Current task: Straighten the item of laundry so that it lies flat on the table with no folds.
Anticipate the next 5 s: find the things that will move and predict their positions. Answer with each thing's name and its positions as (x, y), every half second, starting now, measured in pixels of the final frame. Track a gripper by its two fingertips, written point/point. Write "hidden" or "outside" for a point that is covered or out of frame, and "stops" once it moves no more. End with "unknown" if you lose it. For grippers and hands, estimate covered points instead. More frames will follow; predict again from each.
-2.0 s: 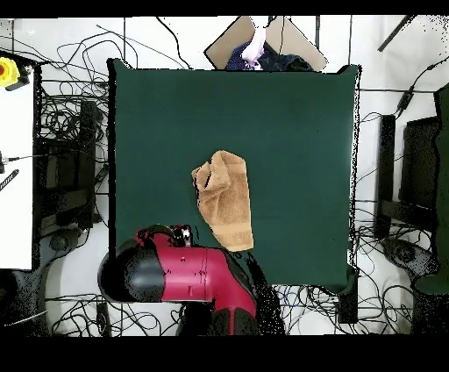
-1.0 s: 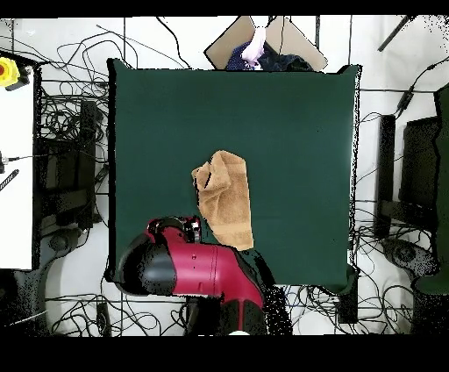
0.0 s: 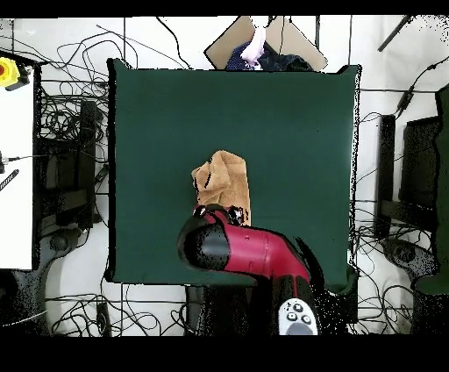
red and black robot gripper: (218, 213)/(238, 213) (236, 210)/(255, 211) (240, 212)/(258, 213) (238, 218)/(255, 219) (237, 222)/(255, 223) (238, 223)/(255, 224) (242, 228)/(259, 228) (248, 234)/(265, 234) (250, 238)/(267, 238) (246, 243)/(263, 243) (239, 251)/(256, 251)

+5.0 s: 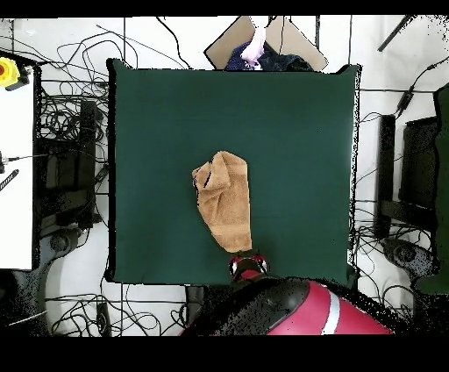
red and black robot gripper: (239, 251)/(256, 251) (231, 253)/(247, 253) (226, 253)/(243, 253) (225, 252)/(242, 252) (229, 252)/(246, 252) (234, 252)/(251, 252) (235, 251)/(252, 251) (230, 251)/(247, 251) (227, 249)/(244, 249) stops

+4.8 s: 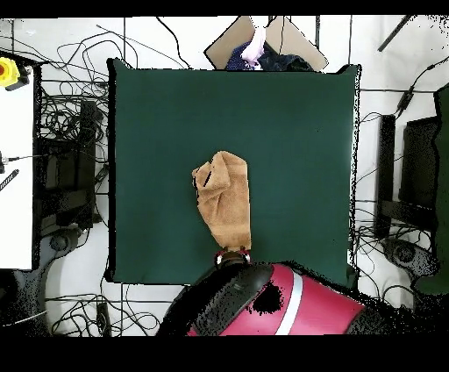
tan towel: (225, 199) (225, 199) (225, 198) (226, 197) (226, 195) (225, 190) (224, 188) (226, 188) (230, 202) (229, 207) (226, 210)
red and black robot gripper: (226, 248)/(242, 247) (228, 247)/(239, 246) (231, 246)/(236, 246) (234, 245)/(240, 245) (239, 243)/(244, 244) (238, 238)/(243, 239) (236, 237)/(241, 237) (235, 233)/(240, 234) (235, 236)/(240, 237) (232, 241)/(237, 243) (224, 247)/(229, 249)

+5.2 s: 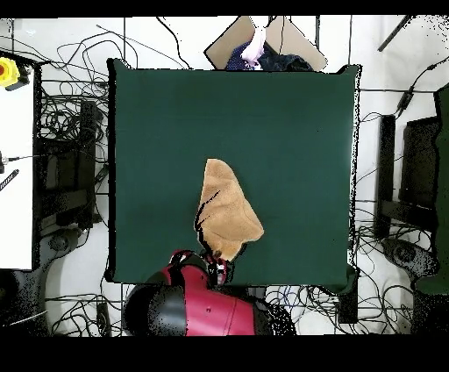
tan towel: (224, 213) (215, 222) (203, 235) (193, 242) (194, 235) (194, 237) (192, 246) (184, 258) (177, 267) (174, 270) (173, 271)
red and black robot gripper: (215, 252)/(220, 254) (187, 265)/(192, 267) (164, 280)/(169, 282) (156, 282)/(161, 284) (167, 275)/(172, 277) (175, 284)/(180, 286) (177, 308)/(182, 310) (163, 322)/(168, 325) outside outside outside

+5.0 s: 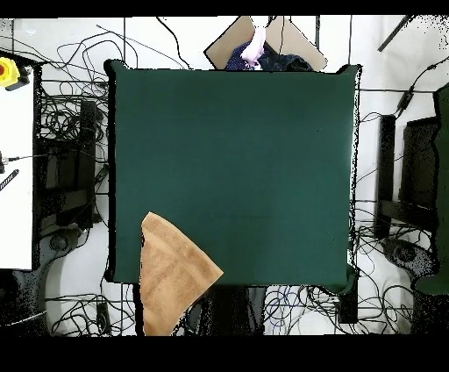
red and black robot gripper: outside (150, 329)/(156, 333) (150, 319)/(162, 328) (157, 310)/(171, 323) (159, 293)/(173, 307) (159, 272)/(173, 285) (160, 259)/(175, 270) (169, 248)/(185, 254) (174, 245)/(191, 251) (164, 246)/(181, 252) (152, 248)/(168, 255)

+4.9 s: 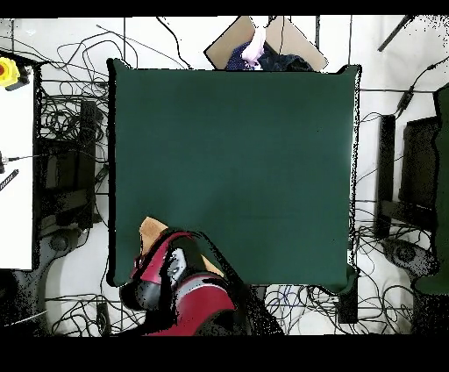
red and black robot gripper: (154, 248)/(170, 255) (146, 247)/(161, 254) (143, 245)/(158, 252) (144, 244)/(159, 252) (146, 244)/(160, 252) (149, 243)/(159, 248) (152, 243)/(156, 244) (152, 243)/(156, 244) (151, 241)/(156, 243) (147, 237)/(152, 239) (144, 234)/(149, 236)

